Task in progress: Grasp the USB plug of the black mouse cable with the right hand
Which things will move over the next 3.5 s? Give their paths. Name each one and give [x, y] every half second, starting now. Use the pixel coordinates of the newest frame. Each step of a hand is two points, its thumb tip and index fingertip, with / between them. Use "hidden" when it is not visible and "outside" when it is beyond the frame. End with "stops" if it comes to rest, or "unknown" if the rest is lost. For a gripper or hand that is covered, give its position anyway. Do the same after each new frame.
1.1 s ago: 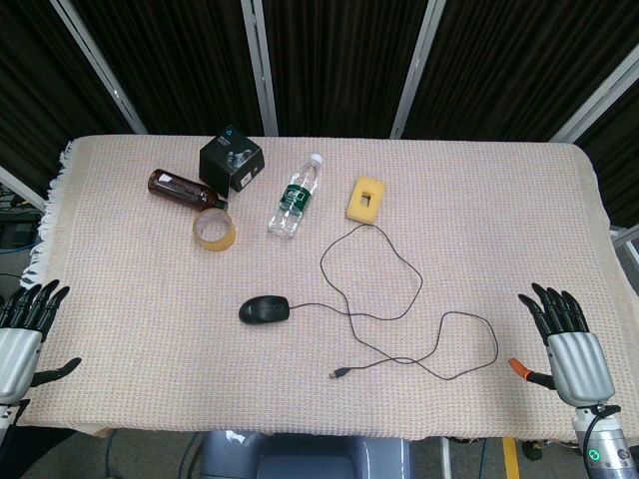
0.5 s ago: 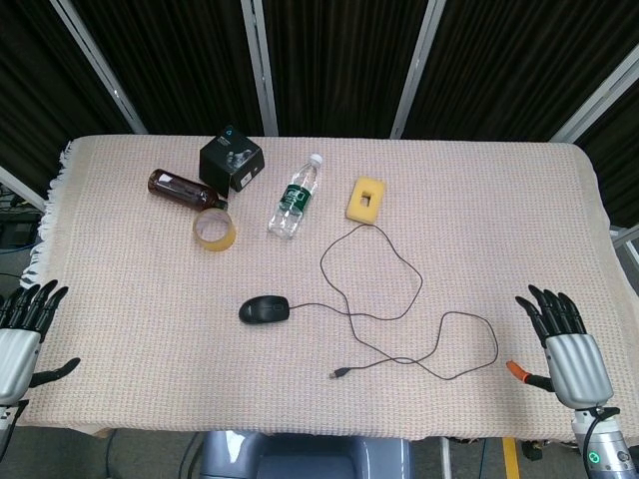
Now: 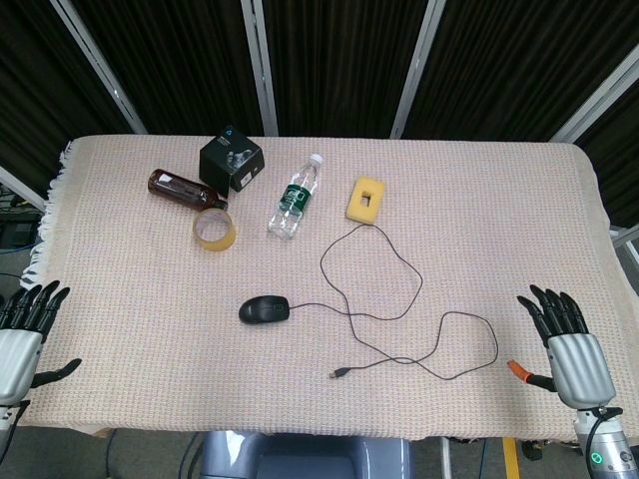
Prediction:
right robot hand: [509, 362]/[518, 297] [494, 355]/[498, 297] [430, 360]/[426, 326] [375, 374]/[368, 352] [352, 380]/[348, 362] [348, 384]/[345, 368] [341, 385]/[341, 372] [339, 384]/[340, 372]

